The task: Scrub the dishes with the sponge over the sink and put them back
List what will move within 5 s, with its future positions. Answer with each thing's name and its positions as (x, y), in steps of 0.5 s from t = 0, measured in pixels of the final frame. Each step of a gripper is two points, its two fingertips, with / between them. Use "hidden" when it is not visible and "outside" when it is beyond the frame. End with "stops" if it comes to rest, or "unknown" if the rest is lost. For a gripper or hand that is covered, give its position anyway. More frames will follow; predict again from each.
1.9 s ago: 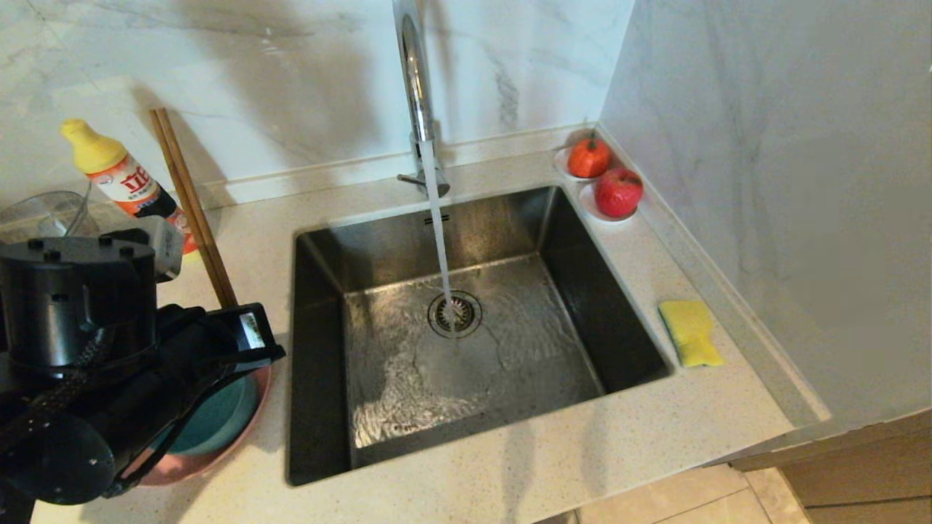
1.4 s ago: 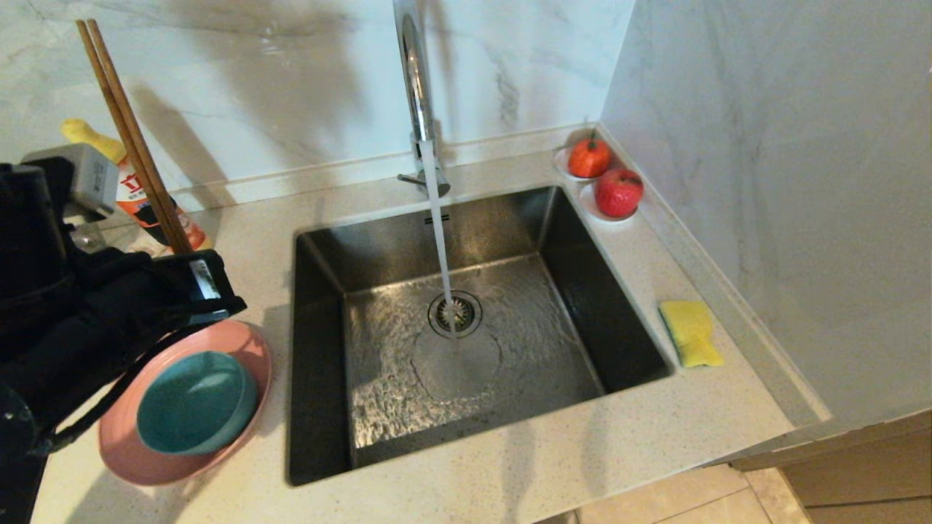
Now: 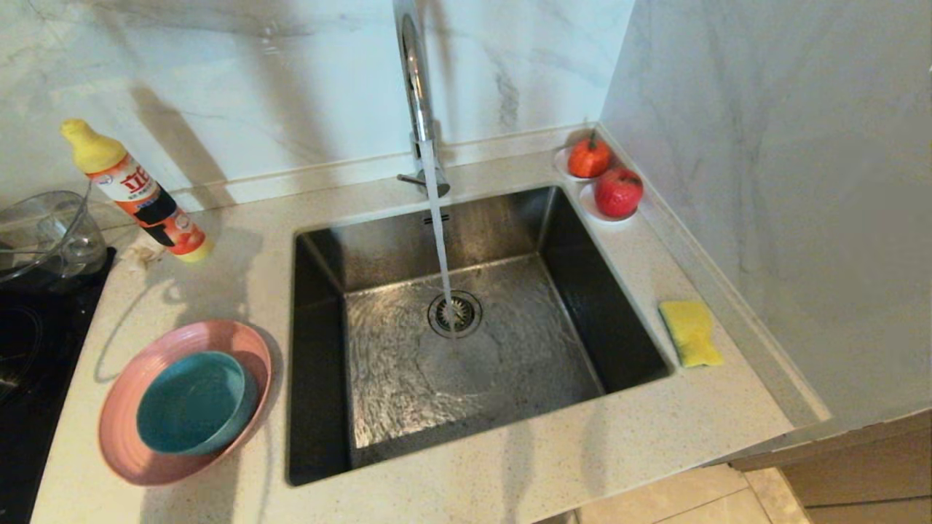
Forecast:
wooden chopsticks: hidden hidden hidden hidden (7, 246) (14, 245) (21, 245) (28, 245) (32, 245) stops
robot's left gripper: outside outside outside outside outside outside outside outside/(9, 224) outside outside outside

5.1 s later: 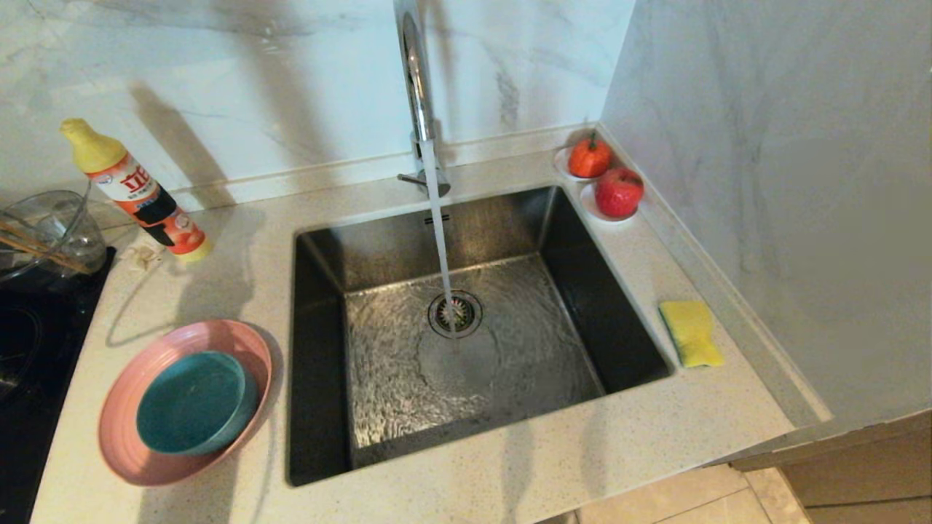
robot's right gripper: outside outside outside outside outside outside outside outside outside outside (853, 293)/(854, 293)

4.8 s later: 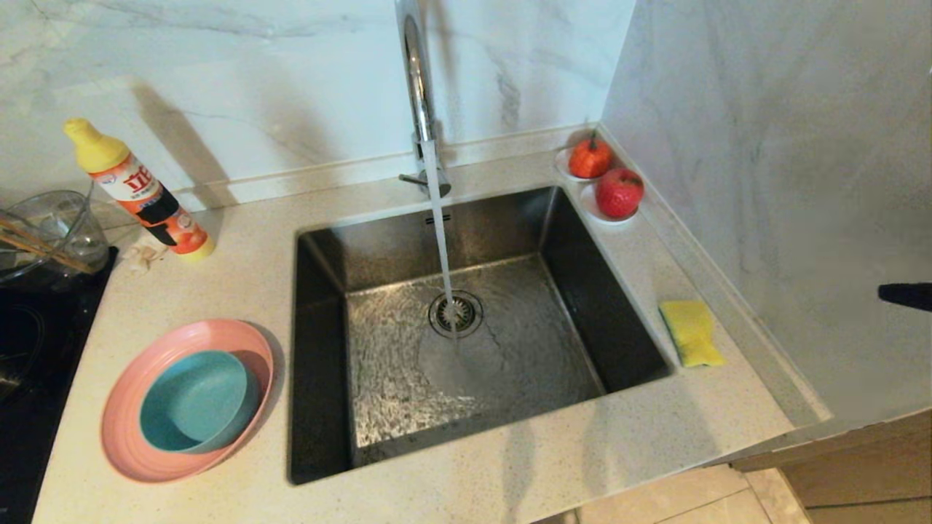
robot's right gripper: (903, 271)/(905, 271) (805, 329)/(806, 329) (760, 347)/(761, 347) (735, 363)/(736, 363) (694, 360)/(729, 355) (670, 370)/(732, 365) (664, 361)/(734, 359) (662, 357)/(732, 356) (653, 335)/(722, 332) (649, 332)/(716, 330) (647, 326)/(713, 322)

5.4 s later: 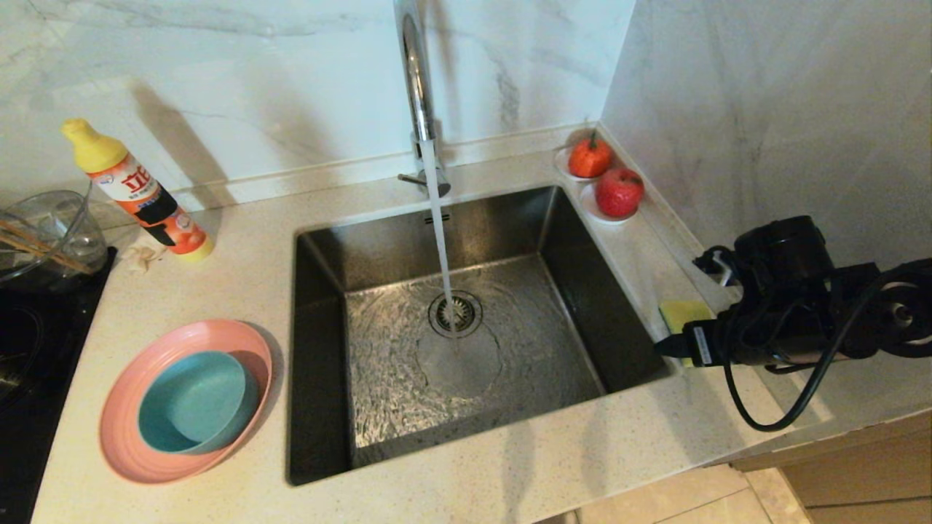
yellow and green sponge: (690, 333) (690, 333) (693, 336) (683, 337) (666, 377) (649, 395) (628, 409) (605, 436) (620, 459) (620, 449) (612, 428)
robot's right gripper: (650, 333)/(717, 328) (667, 332)/(699, 330) (684, 336)/(686, 336) (679, 335)/(681, 335) (671, 381)/(673, 379) (653, 402)/(655, 401) (635, 406)/(637, 405) (607, 447)/(608, 445) (621, 469)/(623, 467) (638, 469)/(639, 467) (619, 434)/(621, 432)

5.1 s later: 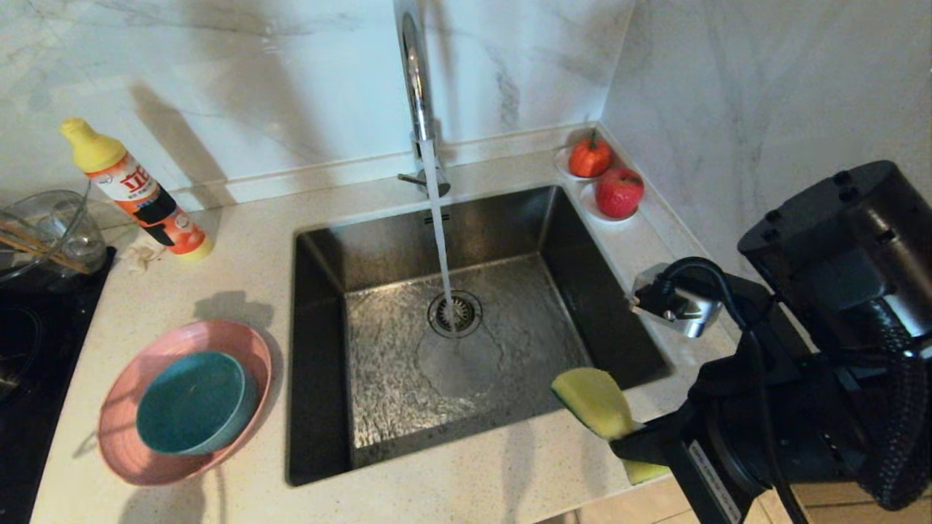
yellow and green sponge: (610, 422) (594, 418) (595, 417) (602, 412) (607, 413) (612, 413) (617, 412) (622, 413) (631, 418) (641, 416) (653, 400)
blue bowl: (198, 403) (198, 403) (198, 403) (198, 403) (198, 403) (193, 394) (188, 384) (181, 364) (166, 300) (201, 255) (324, 266)
robot's left gripper: outside (53, 381)/(103, 372) (64, 415)/(156, 394) (93, 412)/(190, 381) (100, 417)/(199, 381) (114, 420)/(203, 387) (157, 409)/(168, 404) (146, 384)/(149, 383) (94, 327)/(97, 326) (186, 266)/(188, 265) (303, 284)/(305, 283)
robot's right gripper: (611, 429)/(613, 428) (596, 424)/(598, 423) (598, 423)/(600, 421) (603, 418)/(605, 417) (610, 419)/(612, 417) (613, 418)/(615, 416) (619, 418)/(621, 417) (622, 419)/(624, 417) (634, 420)/(636, 419) (647, 421)/(648, 419) (657, 408)/(659, 407)

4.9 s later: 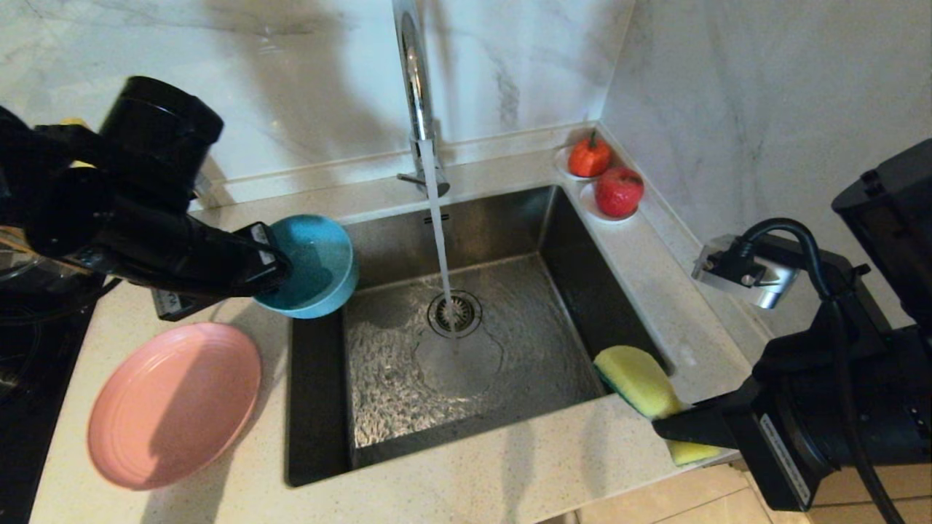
yellow and green sponge: (654, 403) (651, 392) (648, 388) (647, 387) (647, 385) (648, 384) (660, 384) (675, 384) (702, 394) (716, 402) (715, 406)
blue bowl: (304, 266) (378, 265) (404, 256) (416, 259) (420, 272) (424, 284) (400, 274) (375, 261) (361, 225) (350, 191) (340, 160)
robot's left gripper: (279, 282)/(280, 281) (358, 284)/(359, 283) (392, 278)/(393, 277) (401, 280)/(402, 279) (402, 300)/(403, 300) (404, 304)/(405, 303) (381, 330)/(383, 329) (345, 267)/(346, 266) (320, 204)/(322, 204) (331, 169)/(333, 169) (325, 143)/(327, 143)
robot's right gripper: (657, 408)/(659, 407) (655, 399)/(657, 398) (650, 391)/(652, 390) (648, 391)/(649, 390) (646, 389)/(648, 388) (651, 390)/(652, 389) (661, 379)/(662, 378) (679, 389)/(681, 388) (717, 401)/(719, 400) (723, 404)/(724, 403) (721, 408)/(722, 407)

